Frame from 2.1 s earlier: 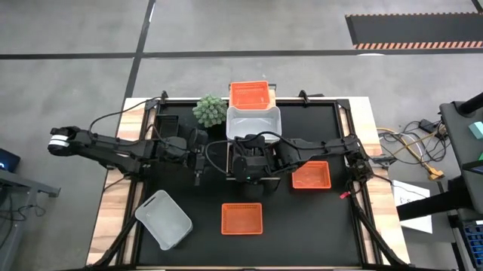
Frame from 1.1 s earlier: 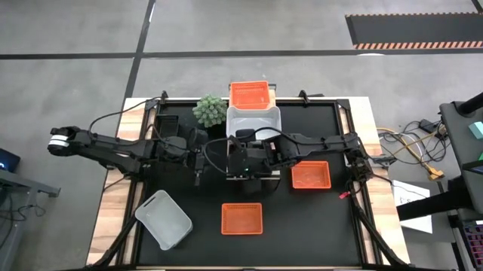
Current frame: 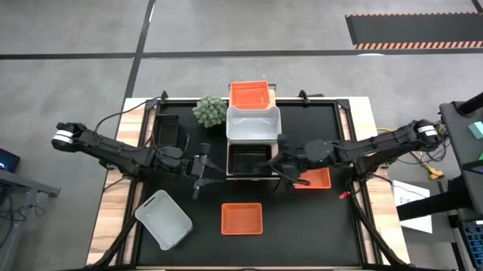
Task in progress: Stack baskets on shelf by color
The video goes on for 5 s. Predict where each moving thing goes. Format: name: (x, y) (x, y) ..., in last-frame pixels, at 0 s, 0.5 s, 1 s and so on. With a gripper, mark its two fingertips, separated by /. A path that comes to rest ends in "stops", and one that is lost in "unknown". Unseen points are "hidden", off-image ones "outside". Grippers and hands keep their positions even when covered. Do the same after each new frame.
left gripper: (225, 172)/(223, 181) (229, 172)/(227, 180) (229, 167)/(228, 176) (222, 161)/(222, 170) (211, 149)/(212, 159) (205, 141)/(207, 149) (211, 146)/(213, 154) (203, 174)/(201, 182) (188, 208)/(182, 216) (183, 224)/(175, 232) (181, 224)/(174, 232)
right gripper: (257, 163)/(260, 172) (266, 158)/(268, 165) (267, 157)/(269, 163) (267, 157)/(269, 163) (267, 155)/(269, 162) (268, 154)/(269, 161) (268, 154)/(269, 161) (268, 154)/(270, 161) (270, 155)/(271, 162) (271, 159)/(273, 165) (271, 162)/(273, 169)

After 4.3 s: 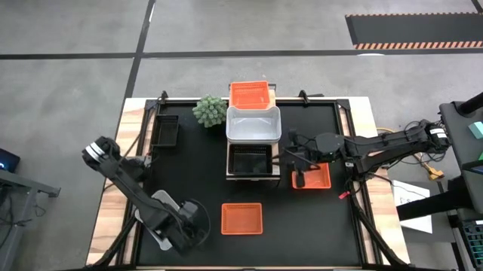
light grey plastic basket: (164, 219) (164, 218) (164, 218) (164, 218) (166, 217) (173, 221) (180, 224) (186, 227) (187, 216) (187, 215) (177, 202)
left gripper: (183, 224)/(176, 231) (182, 225)/(174, 233) (180, 224)/(174, 231) (182, 225)/(177, 230) (179, 230)/(177, 232) (180, 234)/(178, 236) (182, 239)/(180, 240) (183, 242)/(181, 244) (172, 230)/(170, 231) (192, 231)/(188, 236) (188, 220)/(184, 223)

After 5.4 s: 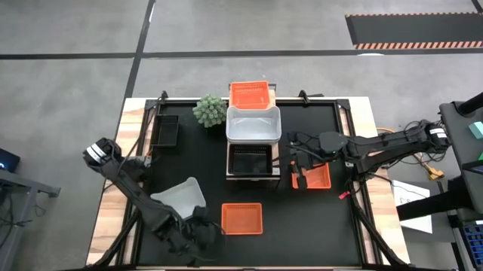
left gripper: (201, 221)/(193, 227) (202, 190)/(198, 200) (197, 170)/(195, 177) (188, 173)/(185, 178) (172, 163)/(170, 168) (161, 155)/(159, 160) (166, 159)/(165, 163) (165, 156)/(163, 160) (162, 154)/(160, 157) stops
right gripper: (270, 160)/(272, 167) (258, 157)/(260, 170) (232, 174)/(236, 191) (222, 203)/(228, 221) (222, 203)/(229, 221) (219, 203)/(226, 220) (202, 200)/(208, 217) (190, 198)/(195, 212) (190, 198)/(195, 208) (194, 199)/(198, 206) (198, 200)/(200, 203)

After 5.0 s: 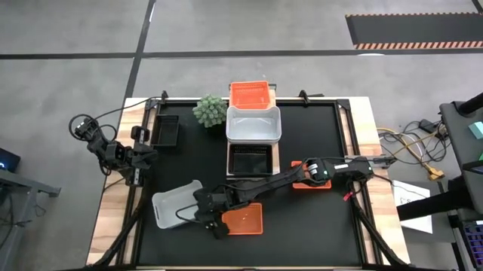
light grey plastic basket: (180, 204) (179, 215) (178, 230) (194, 155) (208, 119) (219, 109) (231, 102) (245, 99) (252, 106) (254, 111) (252, 114)
left gripper: (158, 154)/(157, 158) (158, 154)/(157, 158) (158, 153)/(157, 157) (156, 151)/(155, 156) (154, 145)/(154, 150) (153, 137)/(153, 141) (153, 132)/(154, 136) (155, 132)/(156, 137) (153, 135)/(154, 140) stops
right gripper: (198, 200)/(200, 203) (199, 206)/(201, 209) (201, 215)/(202, 218) (220, 151)/(221, 154) (234, 120)/(234, 123) (243, 110)/(244, 113) (255, 104)/(256, 107) (270, 104)/(270, 107) (277, 110)/(277, 113) (279, 115)/(279, 118) (276, 118)/(276, 121)

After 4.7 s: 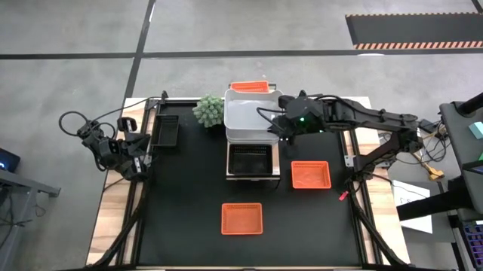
light grey plastic basket: (254, 111) (252, 116) (253, 119) stops
left gripper: (151, 135)/(152, 139) (151, 135)/(152, 139) (152, 135)/(153, 140) (157, 136)/(159, 141) (169, 132)/(171, 136) (175, 128)/(178, 132) (186, 123)/(189, 127) (182, 121)/(188, 125) (173, 121)/(184, 124) (171, 124)/(184, 126) (171, 128)/(182, 130)
right gripper: (278, 117)/(278, 120) (275, 119)/(275, 123) (275, 118)/(276, 126) (279, 118)/(279, 130) (286, 120)/(286, 136) (288, 123)/(287, 140) (286, 130)/(284, 146) stops

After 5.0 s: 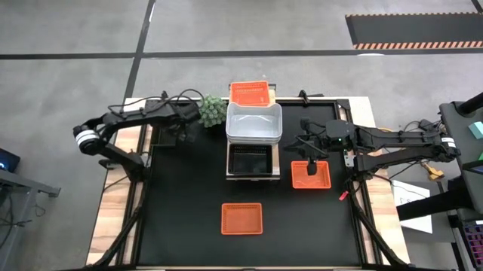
black plastic basket: (165, 131) (164, 130) (172, 133) (180, 138) (193, 144) (240, 161) (253, 158) (258, 145) (255, 141) (252, 147) (253, 151)
left gripper: (171, 128)/(182, 129) (173, 129)/(177, 130) (176, 136)/(178, 137) (178, 142)/(180, 144) (184, 150)/(187, 152) (220, 160)/(221, 163) (232, 156)/(232, 159) (236, 147)/(237, 150) (233, 143)/(234, 146) (231, 147)/(232, 150) (232, 150)/(232, 153)

